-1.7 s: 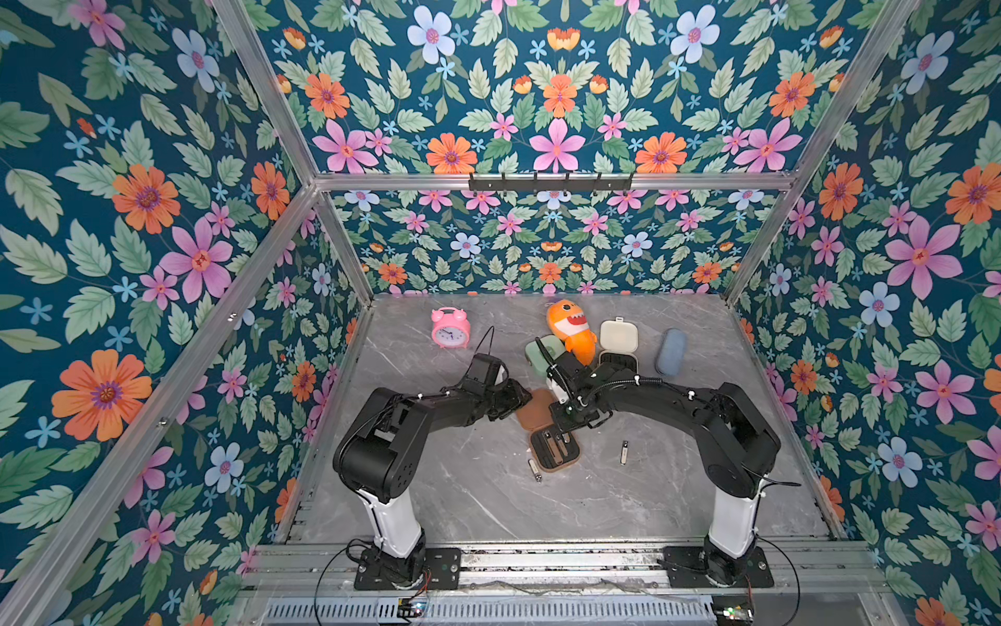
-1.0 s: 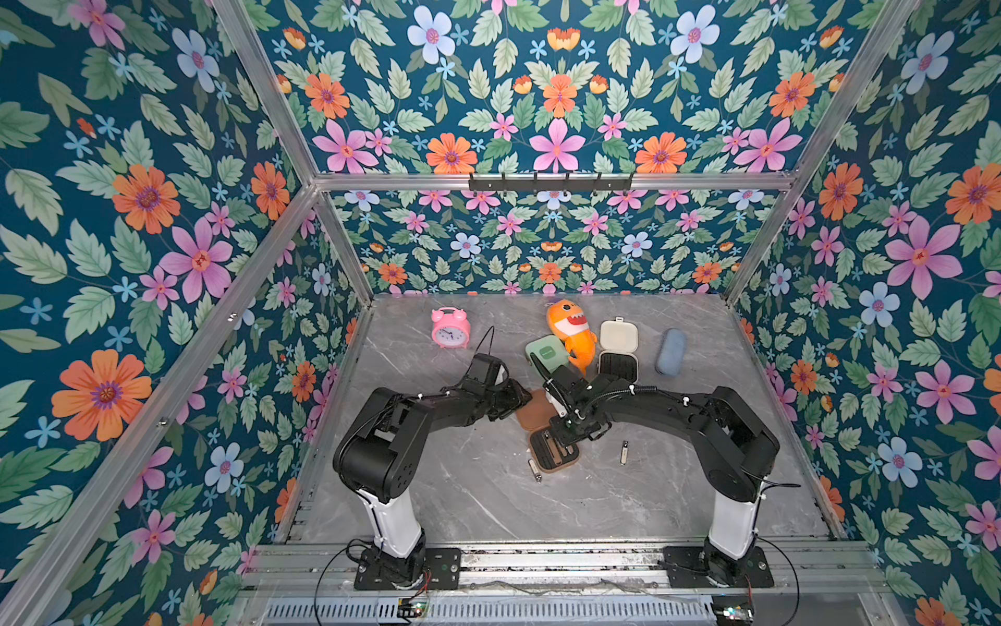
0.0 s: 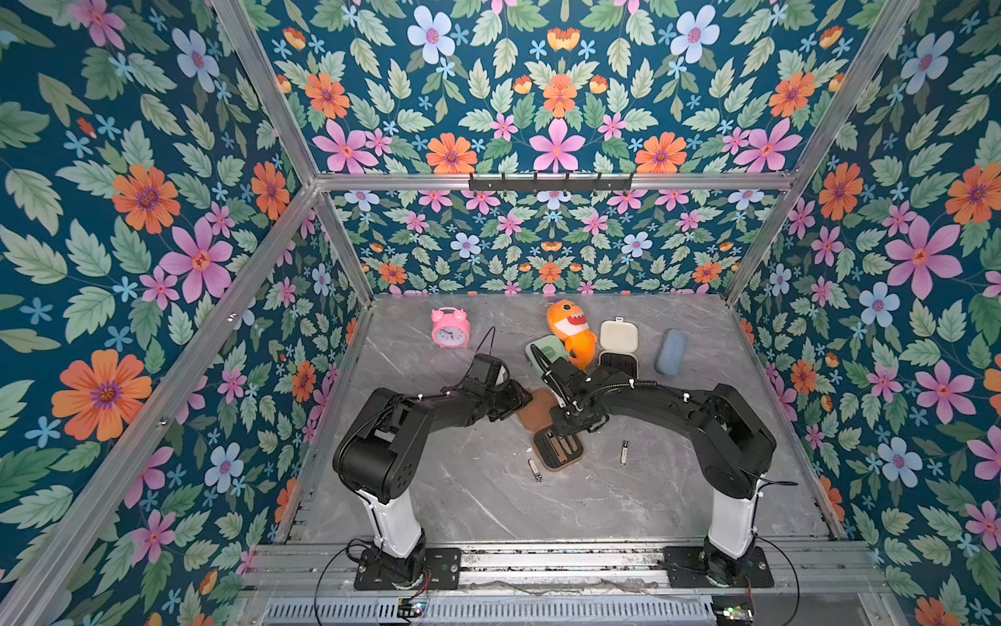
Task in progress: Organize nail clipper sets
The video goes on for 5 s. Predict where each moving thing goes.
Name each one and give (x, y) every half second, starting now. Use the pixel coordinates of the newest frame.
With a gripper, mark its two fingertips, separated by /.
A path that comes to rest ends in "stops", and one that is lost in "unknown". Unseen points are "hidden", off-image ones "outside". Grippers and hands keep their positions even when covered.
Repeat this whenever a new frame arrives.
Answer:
robot's left gripper: (520, 405)/(530, 398) (520, 405)/(530, 398) (518, 400)/(531, 392) (502, 403)/(519, 389) (511, 405)/(524, 392) (530, 385)/(538, 377) (549, 399)/(557, 392) (549, 415)/(559, 409) (529, 406)/(547, 402) (536, 410)/(555, 410) (534, 425)/(550, 424)
robot's right gripper: (562, 428)/(570, 425) (565, 429)/(567, 429) (567, 434)/(568, 433) (571, 440)/(582, 436) (580, 467)/(589, 466) (571, 453)/(580, 452) (582, 443)/(592, 444) (579, 435)/(587, 436) (573, 439)/(584, 440) (573, 436)/(586, 438) (566, 420)/(578, 422)

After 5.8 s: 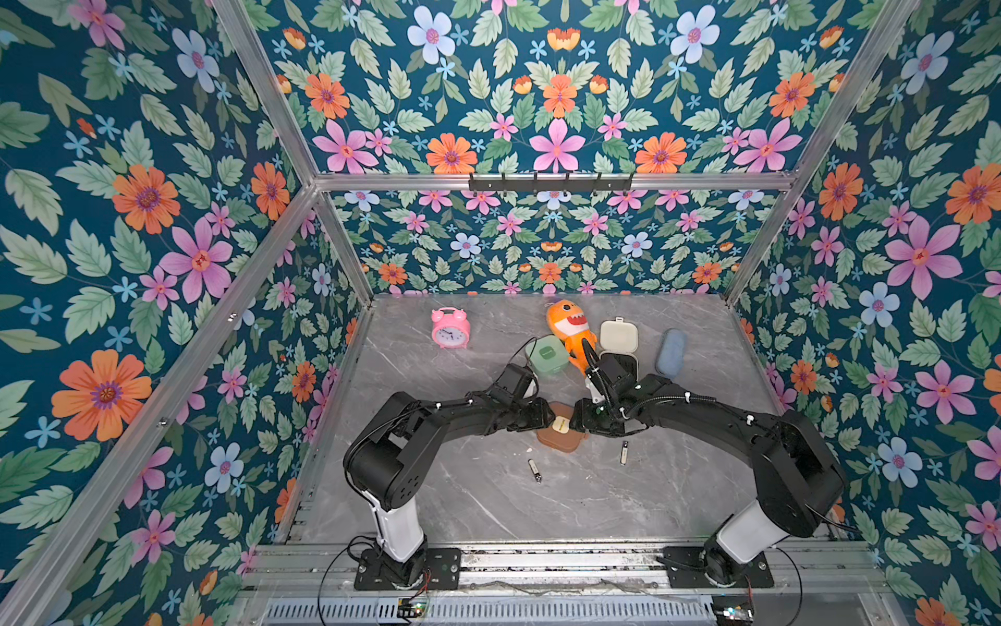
brown manicure case: (560, 427) (559, 427) (558, 427) (559, 427) (559, 427) (558, 427) (558, 427) (559, 427) (561, 427) (549, 426) (507, 424)
robot's left gripper: (537, 427)/(550, 425) (537, 426)/(550, 424) (537, 426)/(550, 424) (537, 426)/(551, 424) (537, 426)/(551, 424) (537, 427)/(551, 424) (538, 427)/(551, 425) (539, 426)/(552, 424) (511, 417)/(532, 413) (475, 410)/(495, 400) (467, 413)/(487, 403)
robot's right gripper: (570, 425)/(590, 429) (567, 428)/(585, 433) (568, 434)/(587, 439) (568, 431)/(589, 437) (567, 424)/(588, 430) (565, 431)/(585, 436) (561, 431)/(581, 438) (563, 430)/(585, 437) (570, 433)/(598, 433) (553, 435)/(581, 428) (494, 409)/(520, 407)

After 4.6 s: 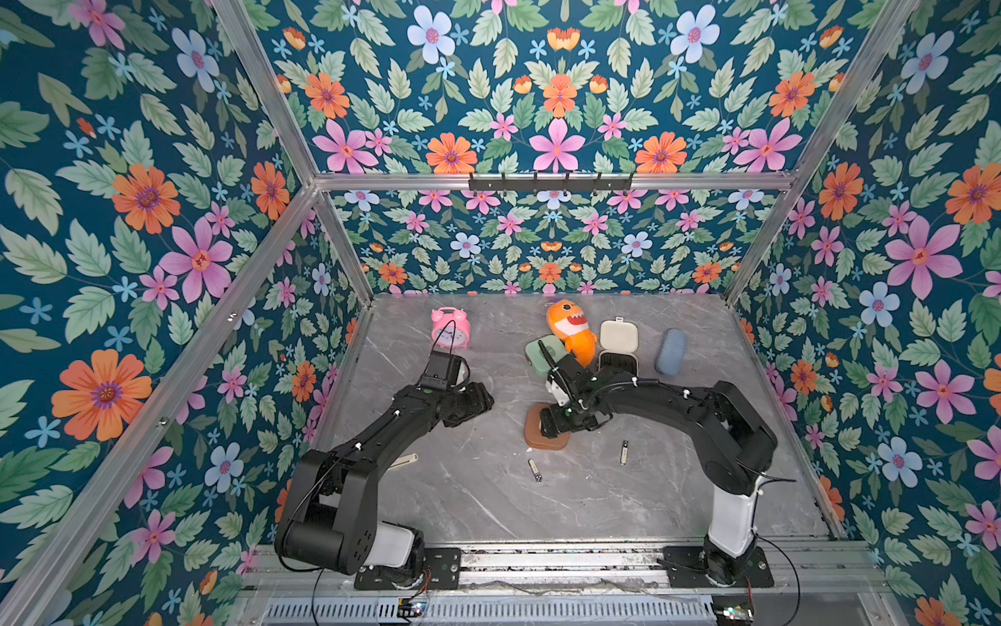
brown manicure case: (546, 426) (497, 424) (497, 425) (497, 426) (472, 425) (454, 423) stops
cream manicure case: (618, 351) (618, 351) (618, 351) (618, 351) (618, 359) (610, 373) (592, 392) (552, 411) stops
robot's left gripper: (473, 411)/(493, 402) (465, 411)/(485, 401) (492, 413)/(512, 407) (537, 421)/(555, 416) (520, 414)/(537, 408) (484, 416)/(501, 408) (481, 405)/(499, 397) (479, 409)/(497, 401) (478, 411)/(496, 403) (472, 407)/(490, 399) (420, 441)/(434, 425)
robot's right gripper: (543, 433)/(570, 426) (490, 401)/(516, 400) (613, 374)/(629, 380) (633, 367)/(645, 372) (635, 375)/(642, 378) (641, 406)/(642, 406) (633, 425)/(633, 425) (588, 428)/(589, 428) (584, 430)/(584, 430) (583, 427)/(593, 424) (573, 419)/(591, 414)

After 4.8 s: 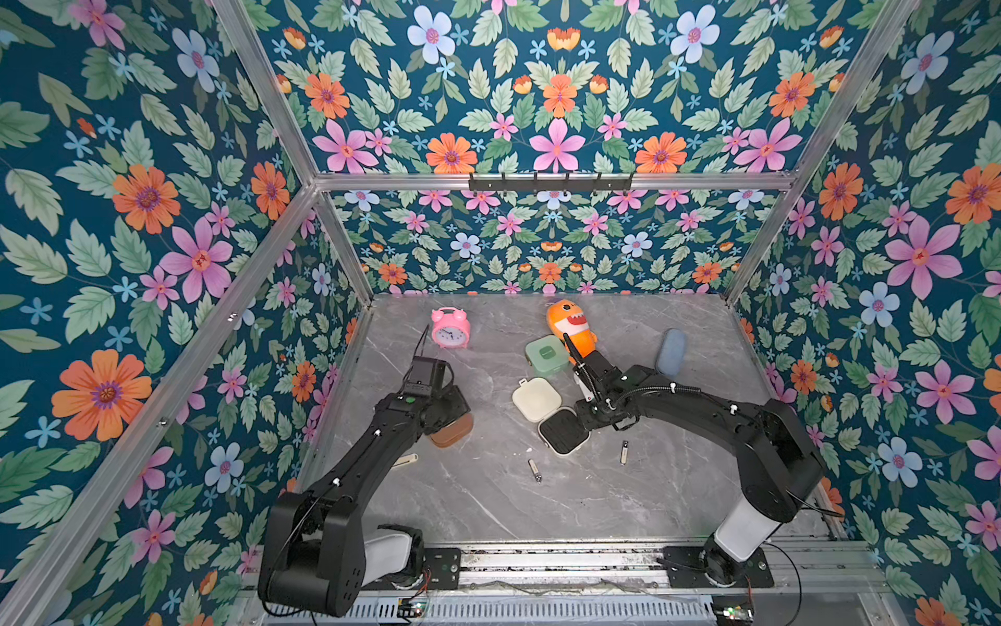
large cream nail clipper: (400, 463) (400, 463) (400, 463) (406, 454) (412, 445) (468, 449) (545, 463) (573, 479) (590, 488) stops
robot's left gripper: (447, 415)/(466, 404) (403, 450)/(413, 432) (392, 473)/(399, 453) (392, 474)/(396, 464) (401, 464)/(403, 459) (467, 416)/(472, 413) (551, 456)/(557, 456) (583, 482)/(595, 483) (558, 433)/(580, 430) (509, 385)/(529, 378) (495, 401)/(514, 393)
robot's right gripper: (579, 423)/(596, 417) (568, 414)/(586, 409) (566, 415)/(582, 410) (563, 414)/(579, 409) (567, 408)/(583, 404) (595, 406)/(611, 407) (640, 422)/(661, 432) (652, 452)/(668, 460) (645, 458)/(664, 466) (600, 456)/(623, 458) (578, 470)/(598, 470)

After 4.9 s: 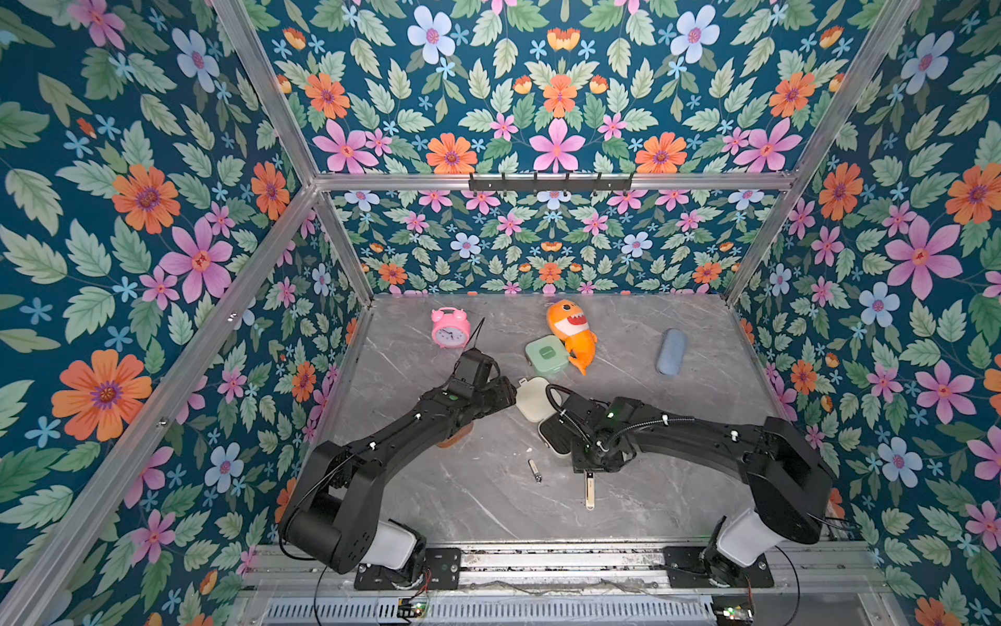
large cream nail clipper: (590, 488) (590, 488) (588, 460) (569, 419) (564, 425) (562, 429) (563, 433) stops
robot's left gripper: (496, 399)/(515, 391) (498, 403)/(516, 396) (514, 402)/(529, 394) (530, 389)/(541, 382) stops
robot's right gripper: (577, 466)/(598, 465) (583, 481)/(596, 481) (582, 450)/(588, 449) (562, 411)/(567, 409) (554, 416)/(559, 413) (555, 422)/(560, 419) (558, 428)/(562, 424) (559, 436)/(564, 433) (562, 436)/(567, 434) (559, 440)/(567, 436) (563, 435)/(577, 429)

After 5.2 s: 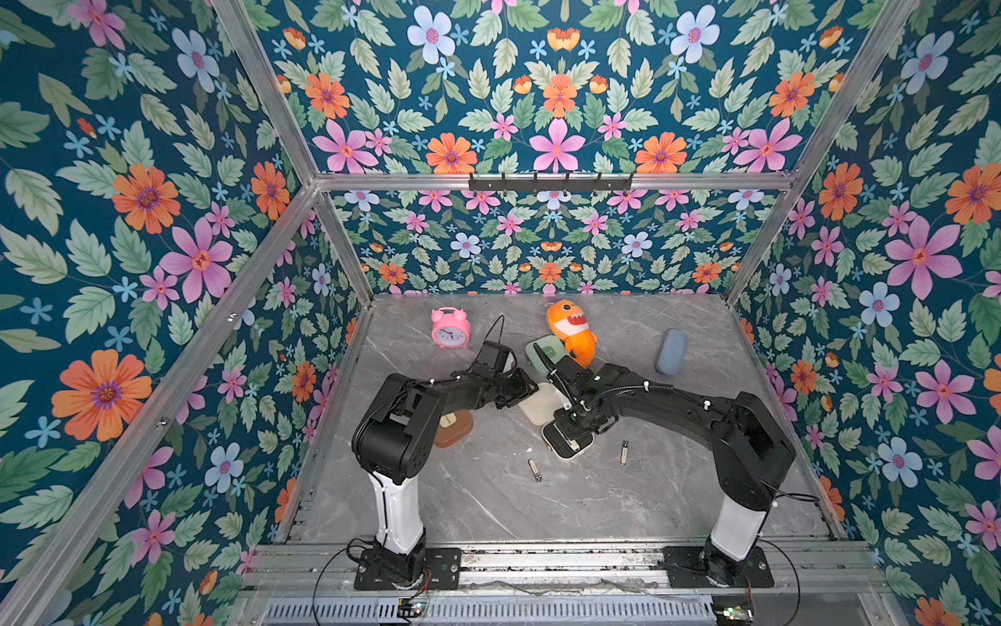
robot's left gripper: (527, 394)/(536, 388) (527, 394)/(536, 388) (527, 385)/(538, 378) (484, 376)/(498, 366) (466, 393)/(480, 382) (464, 398)/(477, 387) (462, 408)/(475, 397) (462, 413)/(475, 403) (462, 414)/(476, 403) (461, 412)/(475, 402) (453, 410)/(466, 399)
robot's right gripper: (565, 433)/(575, 429) (565, 439)/(567, 438) (561, 435)/(571, 432) (535, 467)/(551, 457) (520, 471)/(539, 461) (504, 486)/(522, 475) (503, 510)/(520, 498) (506, 510)/(525, 497) (512, 532)/(532, 517) (513, 524)/(534, 511) (509, 499)/(530, 488)

